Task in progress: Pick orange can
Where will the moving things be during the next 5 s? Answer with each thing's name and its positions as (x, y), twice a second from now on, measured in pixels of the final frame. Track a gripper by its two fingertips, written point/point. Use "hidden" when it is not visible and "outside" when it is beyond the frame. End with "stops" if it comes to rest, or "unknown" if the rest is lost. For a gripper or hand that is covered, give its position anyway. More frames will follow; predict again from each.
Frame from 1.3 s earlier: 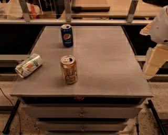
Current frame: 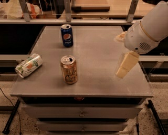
orange LaCroix can: (69, 70) (69, 70) (69, 70) (69, 70) (69, 70) (69, 70) (69, 70) (70, 68) (78, 61) (86, 54) (92, 47)
robot gripper: (118, 76)/(115, 39) (100, 78)/(101, 44) (88, 79)/(90, 46) (79, 80)/(82, 48) (72, 79)/(77, 50) (68, 75)/(71, 54) (66, 72)/(69, 57) (67, 70)/(71, 56) (75, 63)/(79, 49) (84, 55)/(87, 40) (89, 49)/(93, 33)

